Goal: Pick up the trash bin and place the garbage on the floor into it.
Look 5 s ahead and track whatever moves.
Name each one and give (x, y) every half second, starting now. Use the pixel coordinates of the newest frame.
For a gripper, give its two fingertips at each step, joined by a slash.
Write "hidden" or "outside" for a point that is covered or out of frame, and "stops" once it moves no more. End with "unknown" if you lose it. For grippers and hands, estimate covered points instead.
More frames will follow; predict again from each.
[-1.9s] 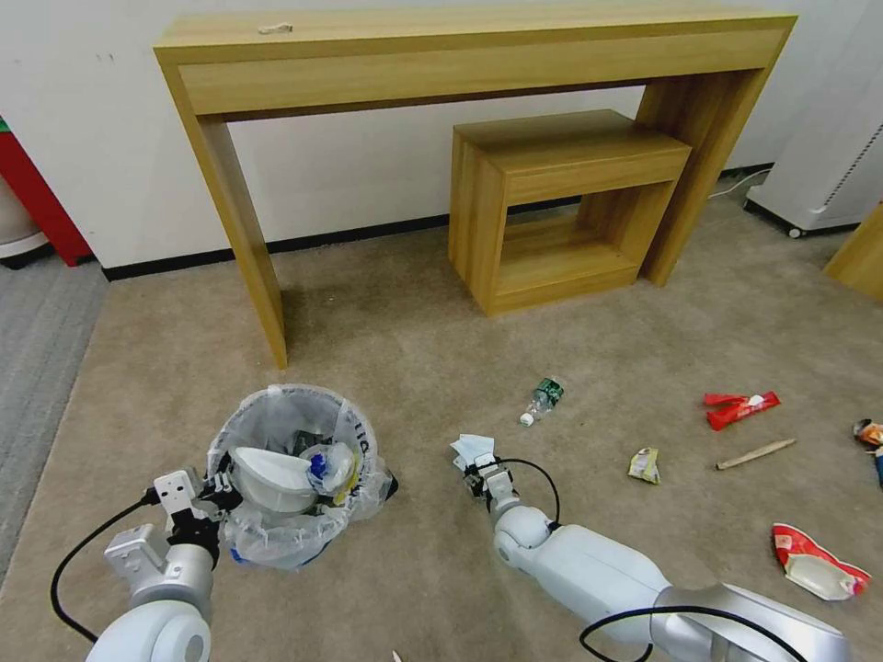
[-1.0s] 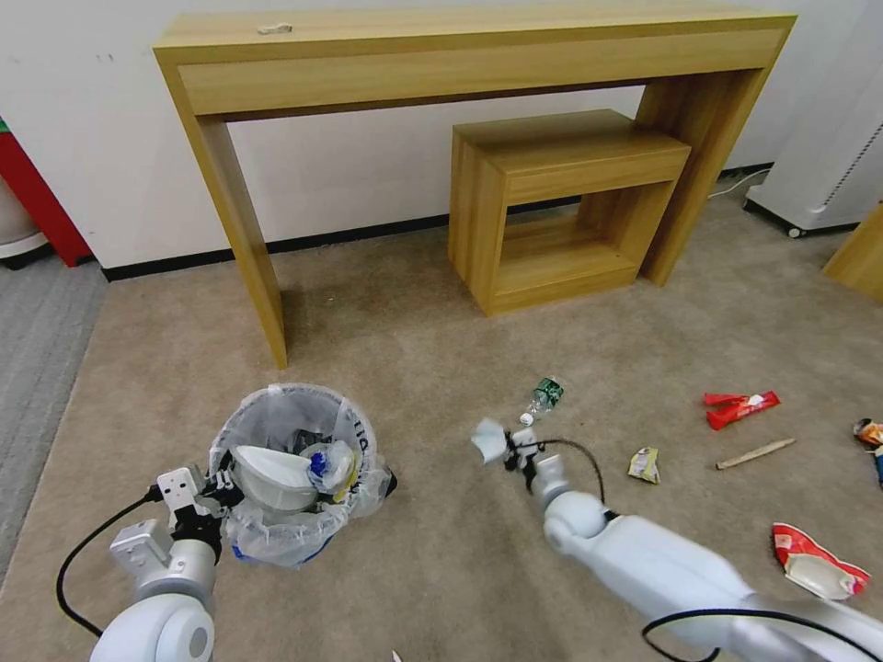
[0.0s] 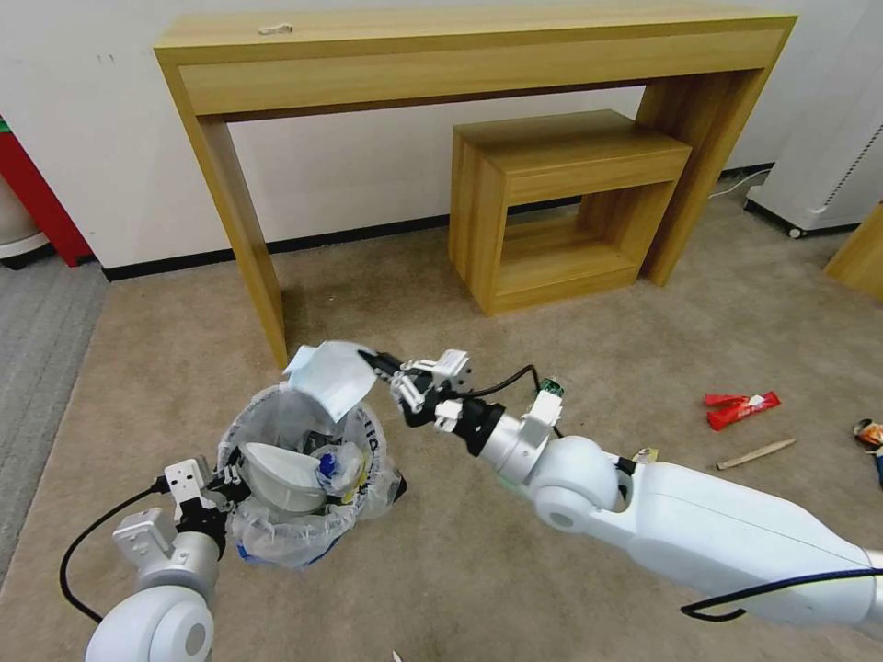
trash bin with plastic liner: (309, 473) (308, 472) (308, 472) (313, 476) (320, 481) (330, 481) (336, 482) (329, 485) (322, 483) stops
light blue face mask: (331, 378) (337, 407) (344, 436) (347, 451) (351, 463) (351, 466) (350, 466) (341, 468) (333, 464) stops
robot's left gripper: (239, 451)/(240, 451) (234, 449)/(234, 449) (235, 451)/(236, 451) (241, 452)/(241, 451) (248, 460)/(249, 459) (261, 454)/(262, 454) (266, 453)/(266, 453) (259, 460)/(260, 460) (255, 457)/(255, 457) stops
robot's right gripper: (360, 356)/(360, 357) (359, 398)/(359, 398) (368, 409)/(364, 412) (385, 405)/(354, 434) (397, 398)/(356, 434) (380, 398)/(343, 437) (354, 385)/(316, 426) (358, 361)/(317, 397) (536, 295)/(481, 308) (720, 325)/(654, 325) (736, 333)/(666, 335)

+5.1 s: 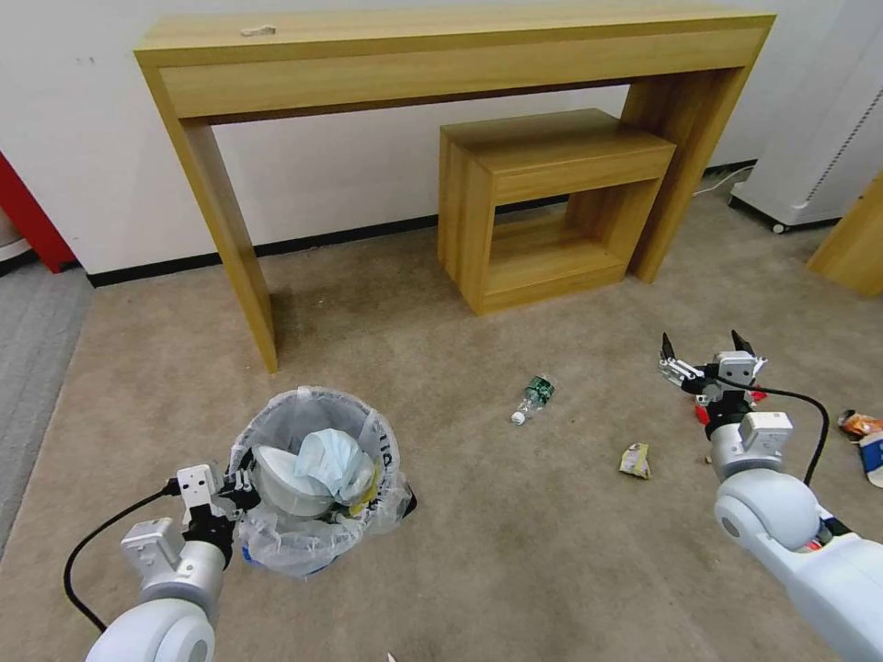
crumpled yellow wrapper: (635, 461) (615, 451) (611, 449) (607, 448) (608, 458) (618, 486) (610, 487) (592, 478) (582, 478) (584, 489) (588, 502)
plastic bottle with green label: (534, 399) (515, 394) (511, 394) (507, 394) (505, 403) (509, 425) (500, 429) (481, 427) (471, 430) (472, 439) (472, 451)
robot's right gripper: (735, 334)/(666, 336) (727, 339)/(658, 341) (719, 340)/(651, 343) (717, 343)/(650, 347) (716, 348)/(649, 351) (716, 346)/(649, 349) (714, 347)/(647, 350) (710, 349)/(644, 352) (708, 350)/(643, 353) (706, 349)/(641, 353) (691, 357)/(629, 359)

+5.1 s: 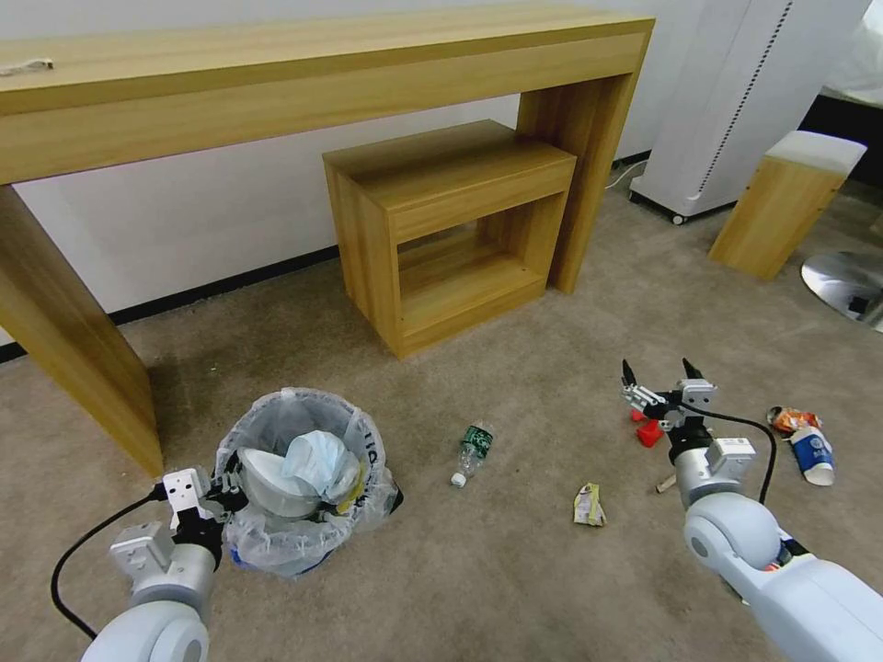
crumpled yellow wrapper: (589, 505) (589, 505) (587, 516) (586, 519) (586, 519) (586, 519) (586, 519) (588, 519) (597, 520) (605, 517) (574, 430)
robot's right gripper: (683, 364)/(624, 365) (685, 359)/(626, 360) (685, 356)/(625, 359) (668, 378)/(611, 380) (702, 501)/(643, 504) (679, 509)/(625, 511) (638, 506)/(590, 511) (625, 510)/(584, 516) (621, 519)/(599, 523) (613, 516)/(612, 516) (581, 427)/(581, 427)

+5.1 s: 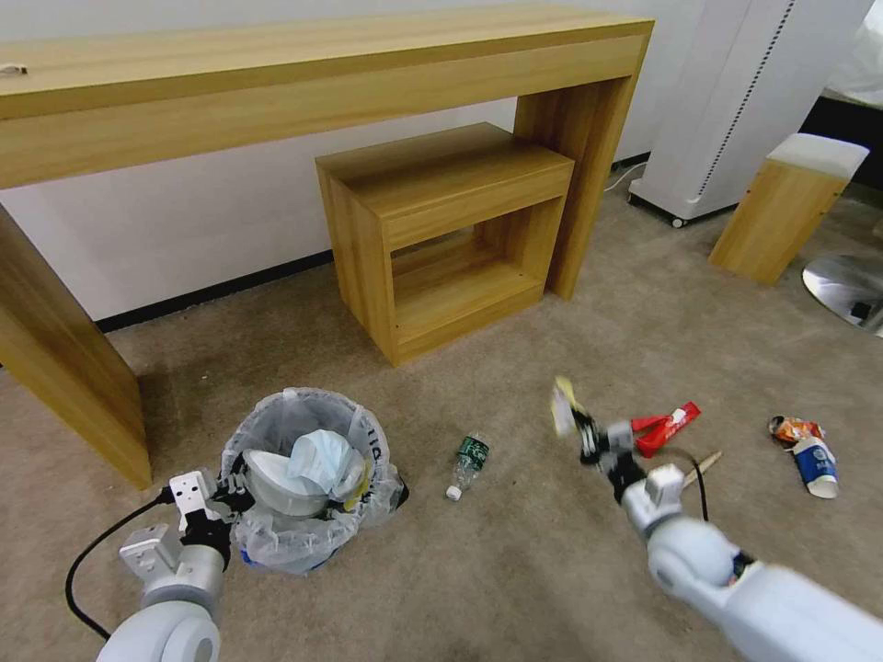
trash bin with plastic liner: (312, 480) (315, 477) (318, 473) (320, 475) (322, 492) (323, 518) (324, 544) (326, 544) (329, 543) stops
light blue face mask: (326, 463) (329, 461) (332, 458) (334, 460) (335, 477) (335, 502) (334, 526) (336, 525) (338, 523) stops
crumpled yellow wrapper: (566, 408) (450, 408) (372, 431) (361, 467) (365, 480) (367, 512) (369, 544) (371, 544) (375, 542) (377, 539) (379, 536)
robot's left gripper: (244, 458)/(244, 458) (248, 454)/(248, 454) (247, 451)/(247, 451) (254, 448)/(255, 448) (259, 463)/(260, 463) (268, 484)/(269, 484) (261, 506)/(262, 506) stops
robot's right gripper: (568, 399)/(567, 399) (443, 354)/(443, 354) (389, 424)/(389, 424) (373, 465)/(373, 466) (384, 461)/(382, 463) (395, 457)/(375, 486) (451, 389)/(409, 421) (524, 417)/(479, 421) (519, 453)/(475, 450) (494, 471)/(452, 470) (497, 468)/(461, 469)

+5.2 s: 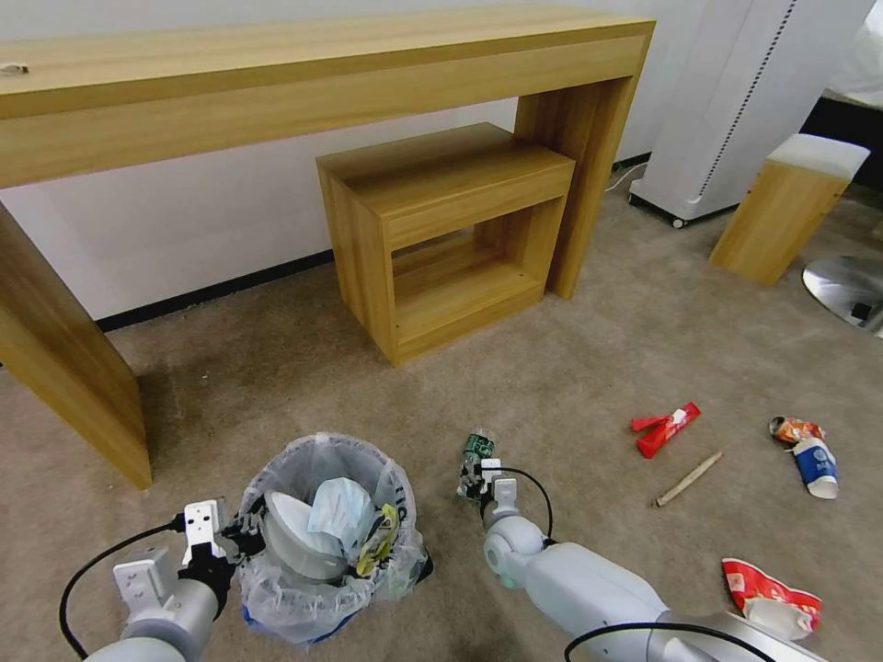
trash bin with plastic liner: (333, 536) (335, 538) (331, 535) (330, 530) (330, 520) stops
light blue face mask: (342, 516) (344, 516) (339, 514) (339, 509) (341, 500) stops
crumpled yellow wrapper: (379, 535) (381, 536) (377, 534) (376, 529) (376, 521) (372, 518) (367, 517) stops
plastic bottle with green label: (476, 461) (490, 459) (488, 404) (390, 352) (325, 411) (322, 476) (313, 506) (304, 517) stops
robot's left gripper: (265, 501)/(266, 500) (267, 501)/(268, 501) (263, 500)/(264, 500) (263, 493)/(264, 493) (261, 484)/(262, 484) stops
robot's right gripper: (492, 467)/(464, 468) (494, 471)/(488, 471) (495, 419)/(495, 419) (398, 364)/(397, 364) (348, 446)/(348, 446) (353, 495)/(353, 496) (371, 479)/(355, 509) (418, 365)/(374, 396) (557, 316)/(508, 318) (620, 351)/(567, 347) (649, 363)/(593, 359)

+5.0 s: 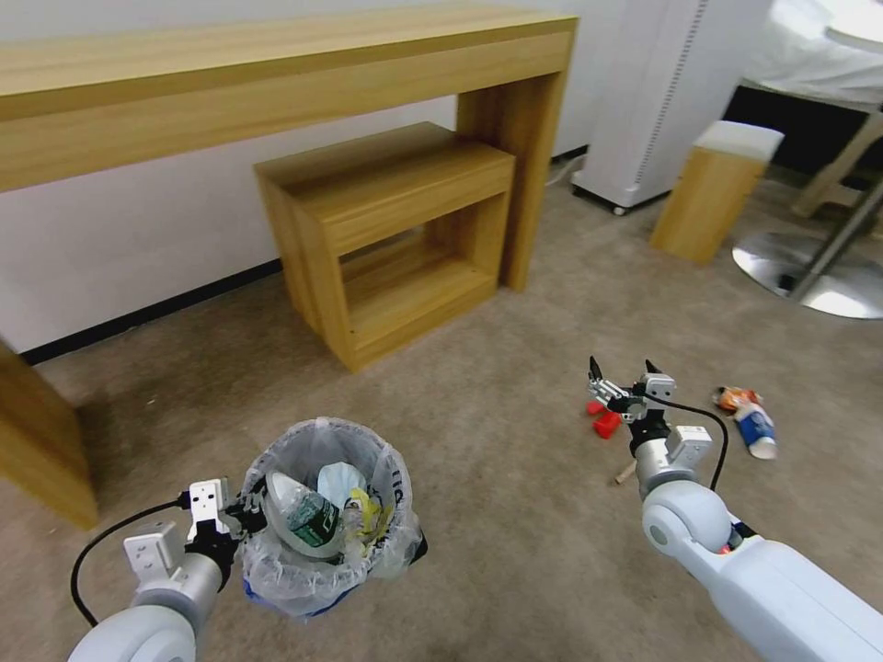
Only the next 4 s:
robot's right gripper: (649, 363)/(593, 359) (656, 360)/(598, 358) (655, 358)/(597, 358) (658, 357)/(600, 356) (663, 360)/(605, 360) (666, 360)/(607, 361) (662, 356)/(604, 358) (659, 356)/(600, 359) (633, 410)/(581, 430)

